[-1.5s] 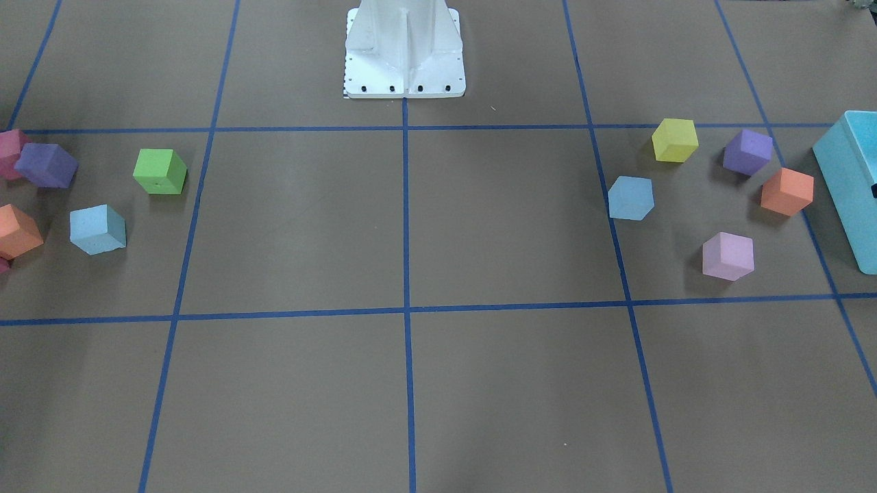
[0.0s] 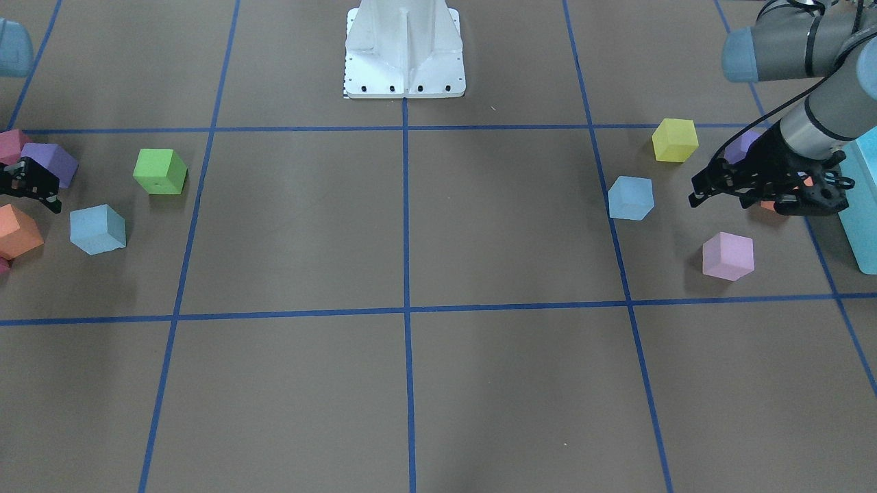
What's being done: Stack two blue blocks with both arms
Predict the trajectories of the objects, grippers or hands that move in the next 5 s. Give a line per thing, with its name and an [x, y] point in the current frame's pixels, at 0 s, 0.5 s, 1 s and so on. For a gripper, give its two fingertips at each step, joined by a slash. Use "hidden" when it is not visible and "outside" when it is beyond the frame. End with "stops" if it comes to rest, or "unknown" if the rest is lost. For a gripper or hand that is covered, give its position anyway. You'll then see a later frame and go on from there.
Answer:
robot's left gripper: [741, 204]/[693, 202] [697, 203]/[651, 203] [680, 202]/[635, 203] [672, 203]/[627, 203] [670, 203]/[625, 200] [673, 204]/[628, 201] [673, 204]/[628, 201] [675, 203]/[630, 200] [674, 200]/[630, 197] [663, 197]/[619, 194] [656, 197]/[614, 194]
robot's right gripper: [58, 210]/outside [100, 209]/[45, 217] [107, 211]/[53, 219] [109, 210]/[55, 218] [106, 215]/[53, 225] [111, 218]/[59, 228] [117, 219]/[65, 229] [123, 223]/[72, 233] [121, 226]/[76, 235] [119, 228]/[81, 235] [122, 227]/[89, 234]

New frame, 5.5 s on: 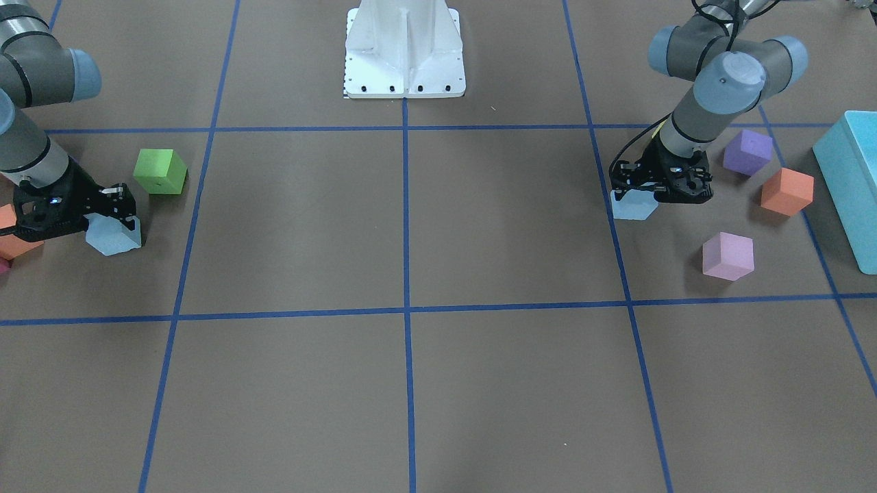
light blue block: [114, 233] [169, 231] [224, 228] [282, 232] [342, 241] [399, 249] stops
light blue block: [633, 199] [627, 200] [621, 201] [611, 202] [599, 203] [586, 204] [567, 209] [548, 214] [518, 220] [480, 226] [441, 231]
robot's left gripper: [648, 200]/[617, 198] [638, 195]/[612, 193] [633, 194]/[606, 191] [620, 198]/[591, 198] [607, 196]/[577, 197] [600, 197]/[569, 198] [580, 199]/[549, 202] [565, 203]/[533, 206] [547, 210]/[515, 213] [510, 215]/[478, 217] [456, 221]/[425, 224]
robot's right gripper: [132, 228]/[100, 236] [148, 221]/[115, 229] [214, 222]/[180, 229] [309, 233]/[277, 237] [375, 243]/[343, 246] [415, 248]/[383, 250] [422, 246]/[390, 248] [427, 244]/[383, 247] [422, 247]/[372, 250] [359, 265]/[306, 272] [323, 275]/[268, 282]

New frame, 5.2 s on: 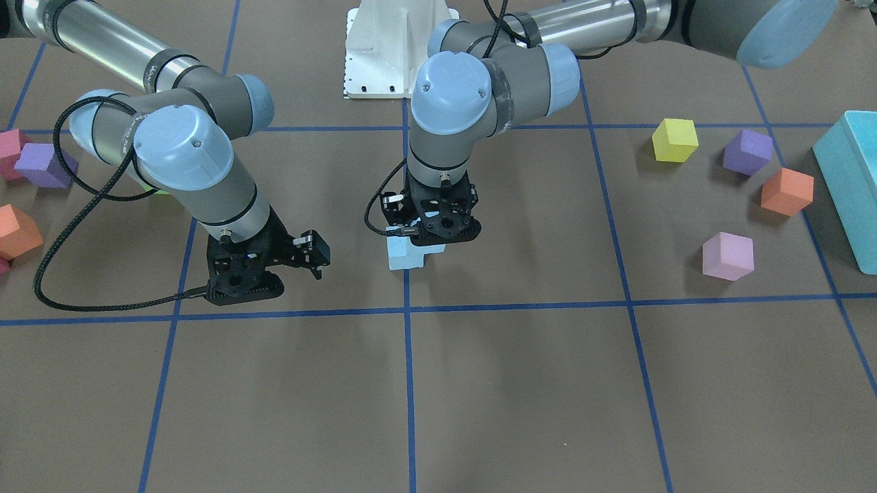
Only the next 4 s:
light blue block: [423, 234] [416, 235] [409, 235] stops
robot's left gripper: [440, 225]/[409, 228] [426, 226]/[395, 228] [423, 232]/[392, 234] [438, 232]/[386, 234] [486, 225]/[431, 222] [655, 242]/[592, 227] [865, 242]/[798, 224] outside outside
robot's right gripper: [317, 276]/[262, 285] [313, 278]/[258, 286] [312, 278]/[257, 286] [293, 282]/[237, 290] [161, 294]/[98, 302] [53, 276]/outside outside outside outside

